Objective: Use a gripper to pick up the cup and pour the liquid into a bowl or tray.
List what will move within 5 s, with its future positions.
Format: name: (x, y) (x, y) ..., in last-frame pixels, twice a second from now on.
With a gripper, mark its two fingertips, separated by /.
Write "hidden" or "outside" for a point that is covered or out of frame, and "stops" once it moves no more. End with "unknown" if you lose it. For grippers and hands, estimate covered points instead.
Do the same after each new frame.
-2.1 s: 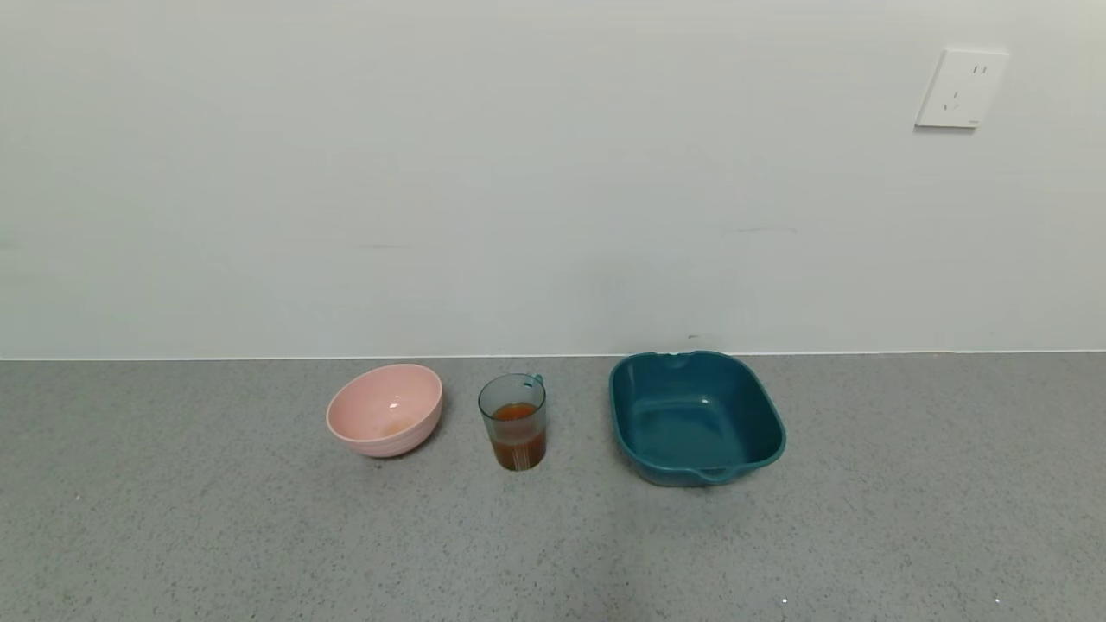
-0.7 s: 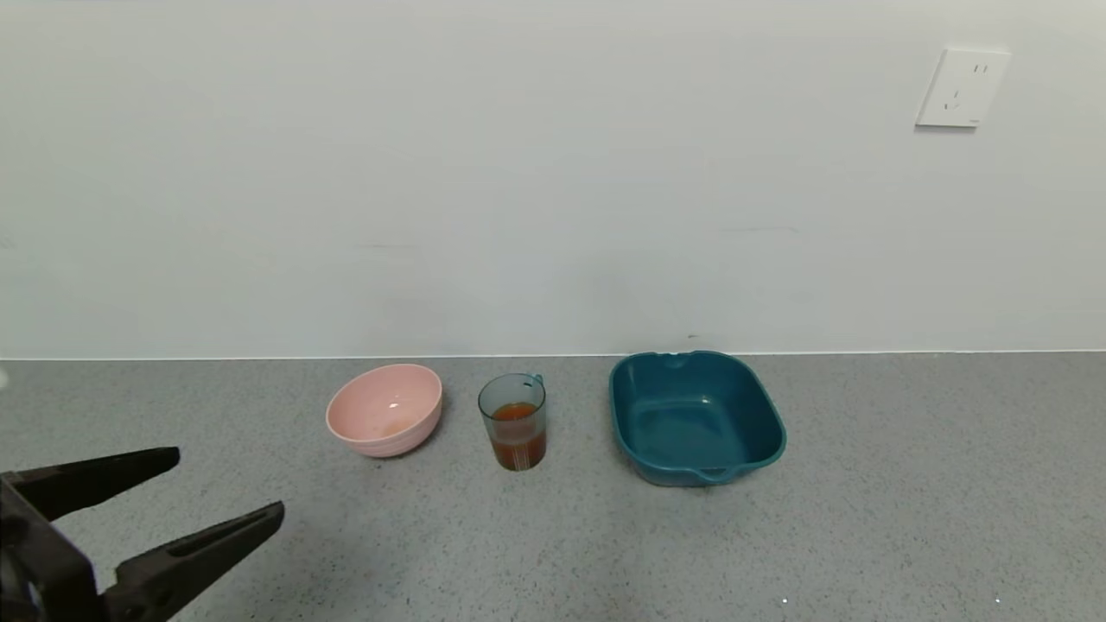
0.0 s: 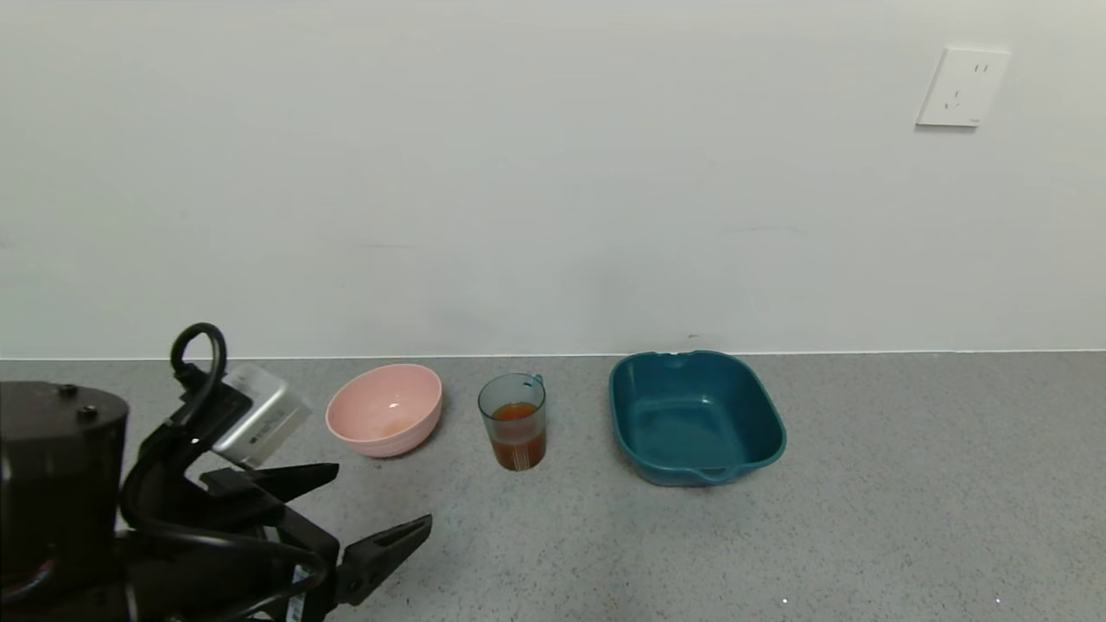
robot's left gripper: (331, 468)/(423, 514) (399, 486)/(483, 525) (437, 464)/(517, 489) (451, 471)/(527, 490) (456, 473)/(527, 489) (463, 454)/(532, 467) (472, 443)/(539, 455) (473, 438)/(539, 448) (476, 433)/(541, 442) (480, 429)/(544, 437) (483, 424)/(547, 433)

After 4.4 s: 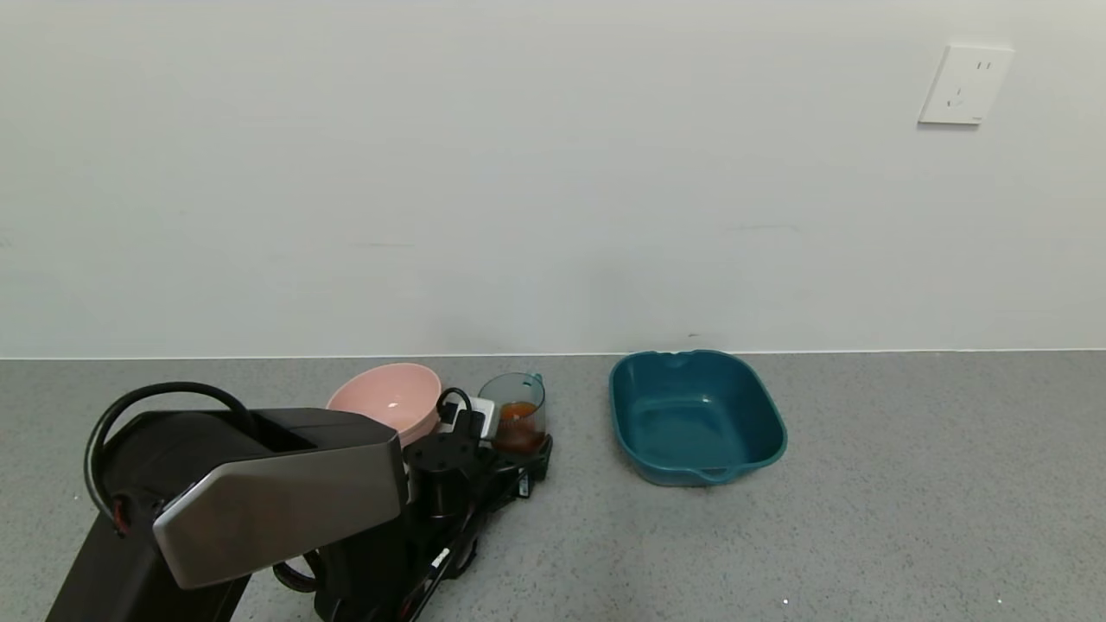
translucent blue cup: (515, 422) (515, 422) (515, 422) (515, 422) (515, 422) (516, 421) (517, 420) (517, 420) (520, 418) (519, 412) (524, 397)
robot's left gripper: (479, 429)/(544, 438) (482, 425)/(546, 434) (485, 421)/(549, 429) (489, 419)/(552, 427) (491, 417)/(554, 426) (495, 417)/(550, 424) (498, 418)/(547, 424) (498, 418)/(547, 424) (501, 415)/(550, 423) (501, 411)/(550, 418) (500, 399)/(549, 407)

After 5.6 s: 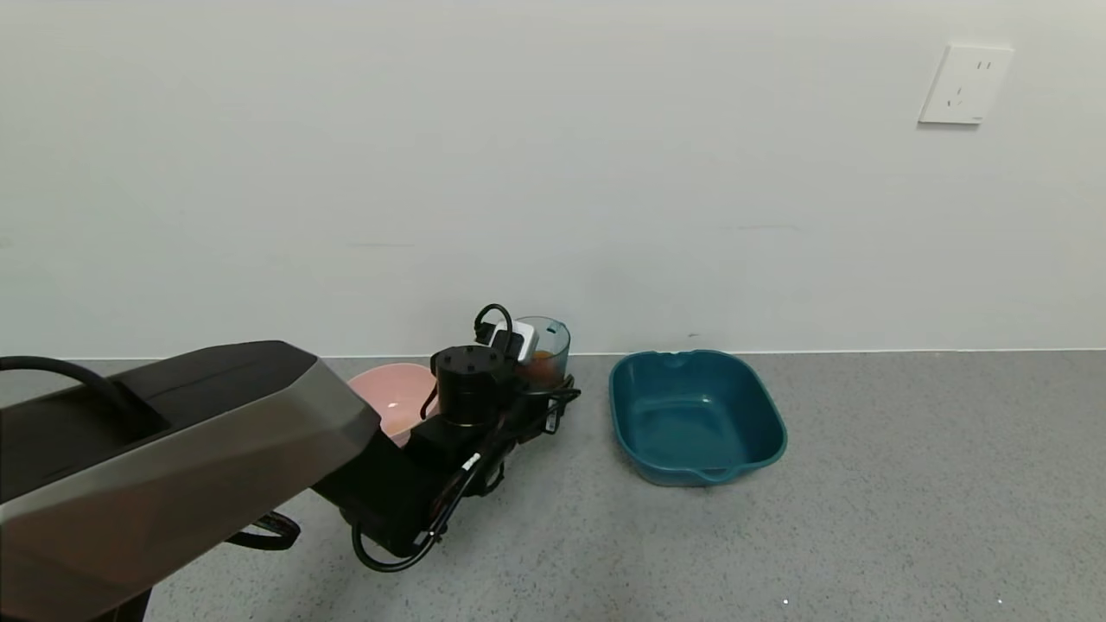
translucent blue cup: (539, 365) (570, 347) (596, 337) (615, 331) (629, 326) (634, 324) (636, 327) (639, 331) (642, 336) (643, 341) (644, 347)
robot's left gripper: (513, 364)/(564, 376) (540, 343)/(591, 360) (560, 328)/(610, 351) (578, 321)/(626, 349) (589, 311)/(637, 342) (592, 309)/(639, 341) (596, 314)/(641, 349) (600, 315)/(643, 353) (605, 315)/(644, 356) (610, 319)/(645, 364) (605, 321)/(635, 367)

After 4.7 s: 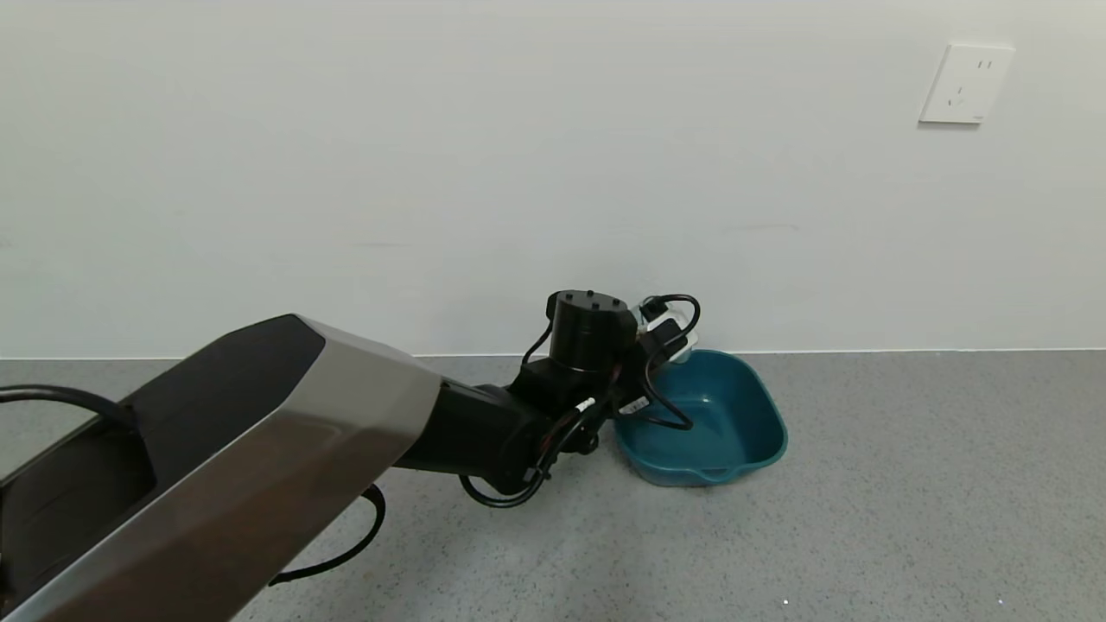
translucent blue cup: (643, 344) (645, 350) (646, 355) (646, 359) (644, 358) (639, 362) (636, 366) (634, 364) (633, 362) stops
robot's left gripper: (608, 321)/(641, 367) (607, 322)/(634, 370) (607, 323)/(629, 372) (610, 323)/(626, 374) (611, 319)/(620, 372) (610, 321)/(615, 374) (609, 324)/(608, 376) (610, 321)/(606, 373) (614, 317)/(605, 368) (619, 306)/(604, 356) (624, 304)/(606, 353)

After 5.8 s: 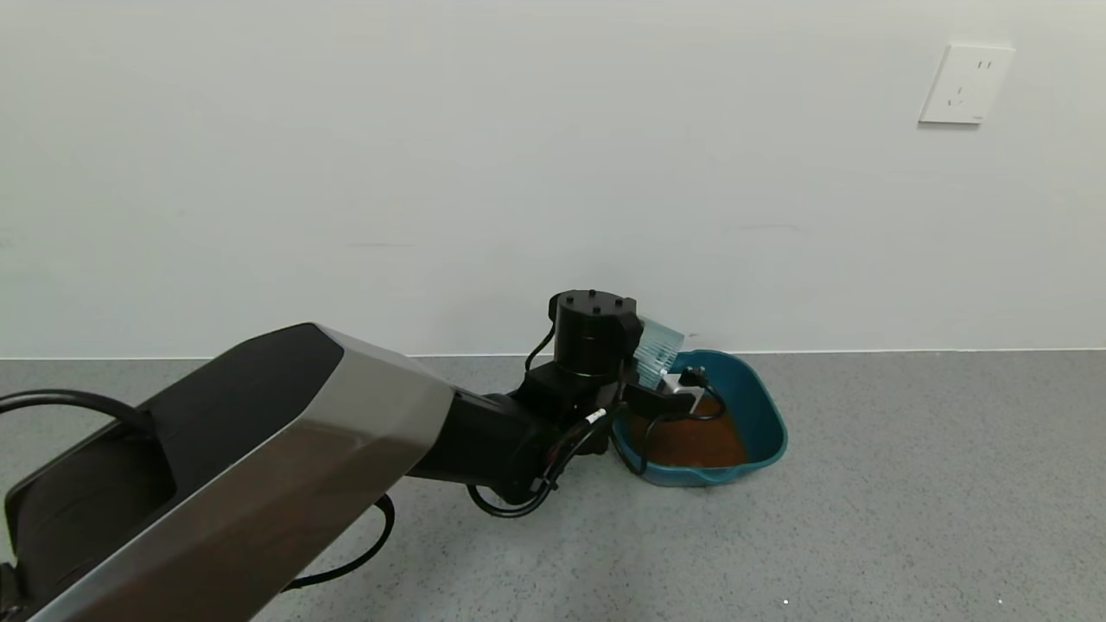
translucent blue cup: (636, 352) (632, 357) (628, 361) (618, 364) (606, 368) (570, 365) (547, 352) (537, 347) (531, 348) (536, 373) (539, 386)
robot's left gripper: (624, 304)/(606, 352) (617, 310)/(601, 360) (605, 315)/(600, 368) (592, 336)/(601, 392) (564, 338)/(587, 393) (541, 348)/(573, 397) (518, 346)/(560, 387) (511, 335)/(561, 360) (510, 347)/(561, 360) (517, 372)/(565, 381) (519, 384)/(565, 392)

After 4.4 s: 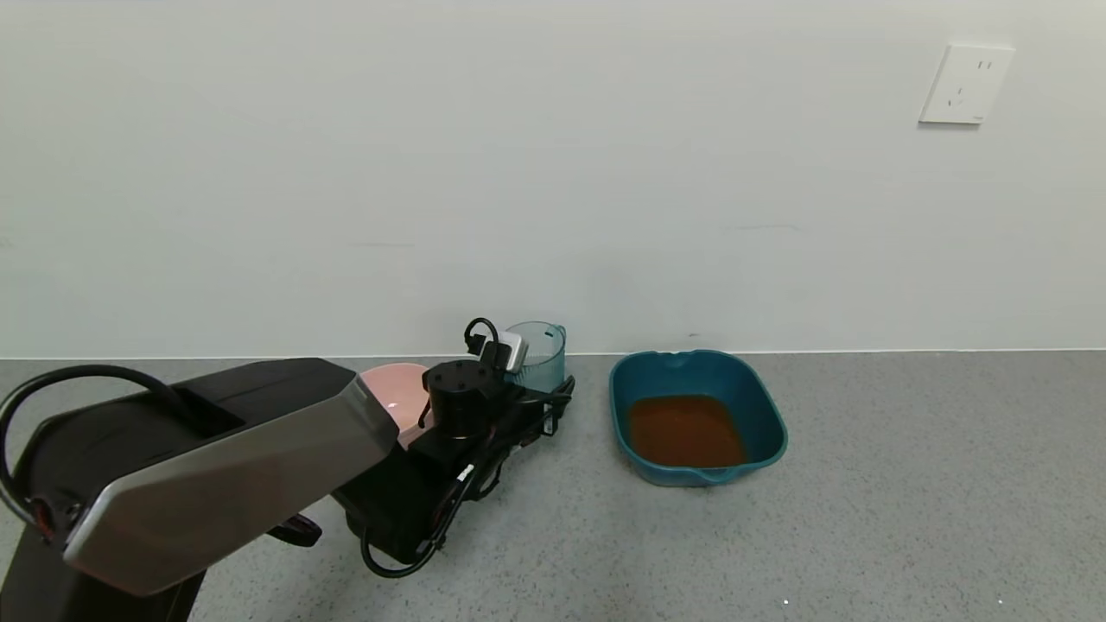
translucent blue cup: (536, 370) (539, 384) (537, 390) stops
robot's left gripper: (516, 368)/(565, 378) (518, 382)/(565, 391) (519, 388)/(566, 395) (521, 393)/(567, 400) (521, 396)/(567, 403) (517, 395)/(570, 403) (513, 391)/(571, 400) (499, 373)/(563, 382) (466, 318)/(542, 327) (397, 289)/(490, 304) (236, 321)/(354, 355)

